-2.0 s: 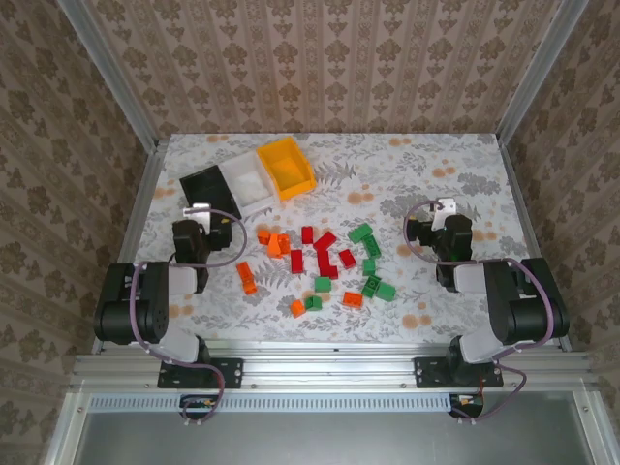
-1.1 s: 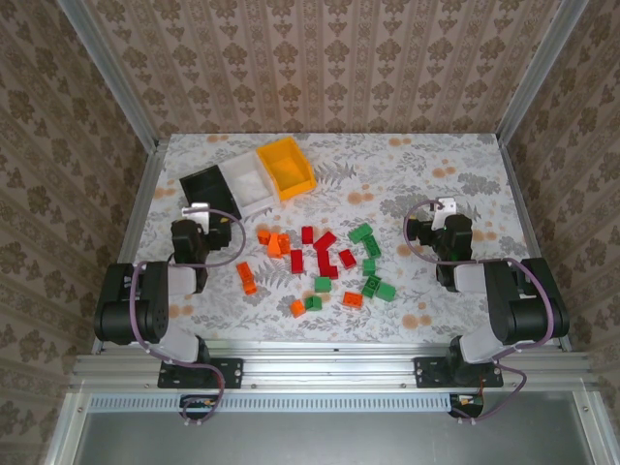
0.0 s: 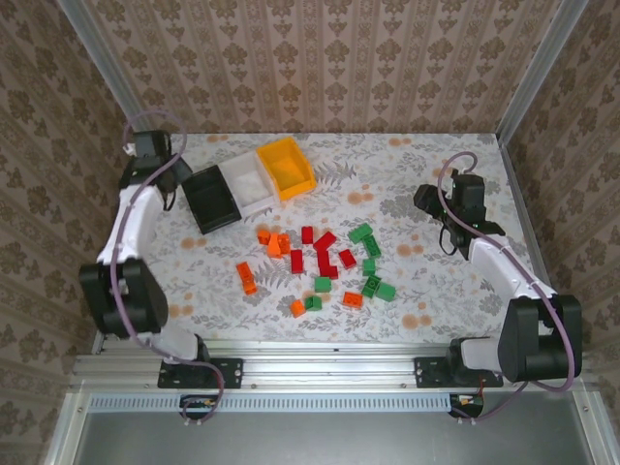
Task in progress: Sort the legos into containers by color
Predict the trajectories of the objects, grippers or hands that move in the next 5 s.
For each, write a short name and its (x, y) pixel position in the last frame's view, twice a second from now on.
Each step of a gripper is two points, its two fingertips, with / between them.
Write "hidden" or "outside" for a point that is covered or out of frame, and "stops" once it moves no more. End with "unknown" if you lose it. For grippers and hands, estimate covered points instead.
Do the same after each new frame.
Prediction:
black bin: (210, 199) (210, 199) (228, 193) (250, 190) (268, 187) stops
white bin: (249, 183) (249, 183) (265, 179) (291, 183) (311, 186) stops
yellow bin: (287, 169) (287, 169) (303, 167) (331, 177) (353, 185) stops
long green lego brick: (372, 246) (372, 246) (372, 246) (372, 246) (372, 246) (372, 246) hidden hidden hidden (348, 195) (348, 195)
robot's left gripper: (163, 180)/(179, 169) (184, 204)/(193, 199) (204, 196)/(207, 195) (237, 184)/(240, 184) (248, 183)/(252, 183) (234, 186)/(259, 188) (214, 221)/(245, 214) (211, 244)/(241, 232) (207, 255)/(237, 242) (210, 263)/(239, 250) (236, 281)/(259, 274)
robot's right gripper: (422, 193)/(443, 203) (415, 196)/(435, 205) (394, 201)/(415, 207) (380, 214)/(401, 218) (366, 240)/(388, 240) (364, 246)/(382, 244) (369, 248)/(378, 247) (358, 189)/(368, 188) (346, 189)/(355, 187) (345, 189)/(359, 187) (365, 195)/(382, 194)

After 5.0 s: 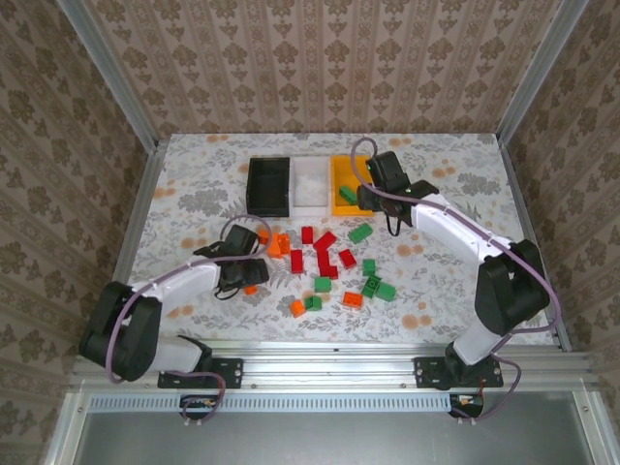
robot's left gripper: (236, 281)/(260, 275) (241, 271)/(258, 267) (248, 261)/(252, 260) (265, 184)/(272, 184) (265, 184)/(273, 184) (260, 183)/(281, 183) (229, 248)/(257, 237) (224, 248)/(251, 236) (222, 249)/(249, 237) (222, 254)/(248, 241) (224, 259)/(250, 245)
robot's right gripper: (365, 196)/(382, 194) (368, 214)/(385, 212) (368, 216)/(384, 215) (365, 220)/(380, 220) (366, 221)/(382, 220) (350, 227)/(366, 224) (340, 261)/(358, 254) (341, 260)/(355, 253) (345, 257)/(353, 253) (314, 195)/(323, 192) (305, 189)/(313, 186)

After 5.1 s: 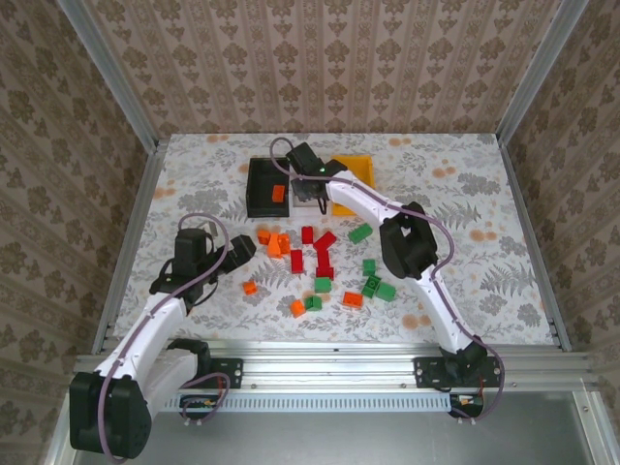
orange lego brick: (264, 236) (264, 236) hidden hidden hidden hidden hidden hidden (266, 194) hidden (265, 188)
robot's left gripper: (224, 259)/(250, 245) (227, 263)/(253, 248) (248, 234)/(271, 231) (253, 227)/(272, 227) (255, 233)/(271, 235) (258, 231)/(269, 232) (260, 232)/(270, 233) (261, 171)/(272, 171) (260, 179)/(273, 180) (254, 187)/(280, 187) (243, 244)/(275, 241)
robot's right gripper: (305, 190)/(313, 187) (303, 191)/(315, 186) (325, 197)/(341, 193) (345, 220)/(361, 216) (348, 220)/(364, 216) (349, 218)/(365, 214) (349, 218)/(365, 214) (355, 229)/(370, 225) (364, 226)/(380, 224) (363, 248)/(384, 247) (359, 266)/(377, 264)

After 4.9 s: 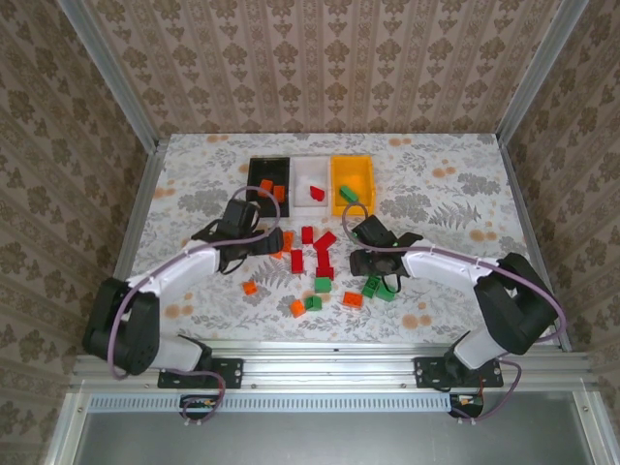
sloped orange lego brick: (276, 245) (276, 245) (276, 245) (276, 245) (276, 245) (276, 245) (276, 245) (275, 246) (272, 245) (268, 245) (262, 245)
robot's left gripper: (245, 241)/(277, 239) (240, 248)/(272, 243) (242, 251)/(273, 245) (235, 257)/(265, 248) (236, 260)/(266, 251) (237, 263)/(266, 254) (263, 236)/(284, 235) (271, 239)/(284, 239) (265, 243)/(277, 243) (260, 243)/(272, 243) (255, 242)/(264, 242)
robot's right gripper: (358, 265)/(377, 263) (364, 264)/(374, 263) (347, 213)/(358, 212) (346, 183)/(356, 182) (349, 180)/(360, 178) (349, 182)/(362, 180) (367, 215)/(382, 215) (369, 219)/(384, 219) (366, 223)/(380, 222) stops

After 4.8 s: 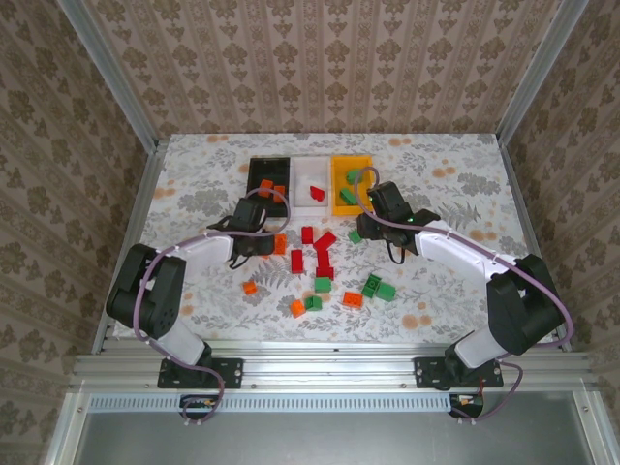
sloped orange lego brick: (263, 245) (260, 246) (260, 238) (269, 184) stops
robot's left gripper: (256, 243)/(268, 243) (254, 242)/(262, 242) (253, 234)/(261, 234) (264, 178)/(271, 177) (263, 180)/(281, 178) (269, 207)/(291, 208) (278, 244)/(293, 245) (276, 244)/(291, 244) (270, 243)/(285, 243) (270, 244)/(279, 244) (258, 158)/(267, 158)
robot's right gripper: (364, 224)/(378, 223) (363, 225)/(377, 224) (362, 224)/(377, 223) (363, 225)/(377, 224) (362, 224)/(377, 223) (355, 230)/(371, 228) (352, 229)/(368, 227) stops

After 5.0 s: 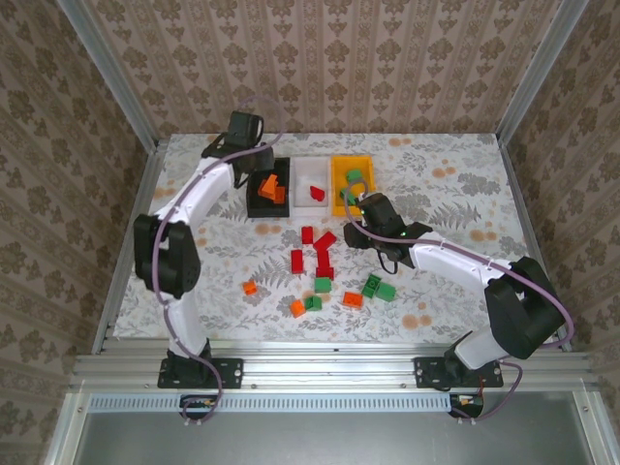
robot's left gripper: (258, 159)/(267, 158) (273, 178)/(282, 178) (268, 181)/(286, 181) (240, 214)/(269, 212) (240, 267)/(269, 261) (241, 262)/(270, 255) (240, 262)/(269, 256) (240, 261)/(270, 255) (243, 258)/(272, 253) (245, 261)/(275, 254) (237, 259)/(266, 248)
robot's right gripper: (350, 231)/(365, 229) (350, 232)/(365, 230) (350, 232)/(365, 229) (361, 241)/(383, 239) (364, 272)/(387, 270) (346, 233)/(374, 238) (350, 227)/(375, 233) (369, 237)/(388, 241) (372, 233)/(382, 234) (368, 206)/(378, 206) (349, 182)/(358, 181)

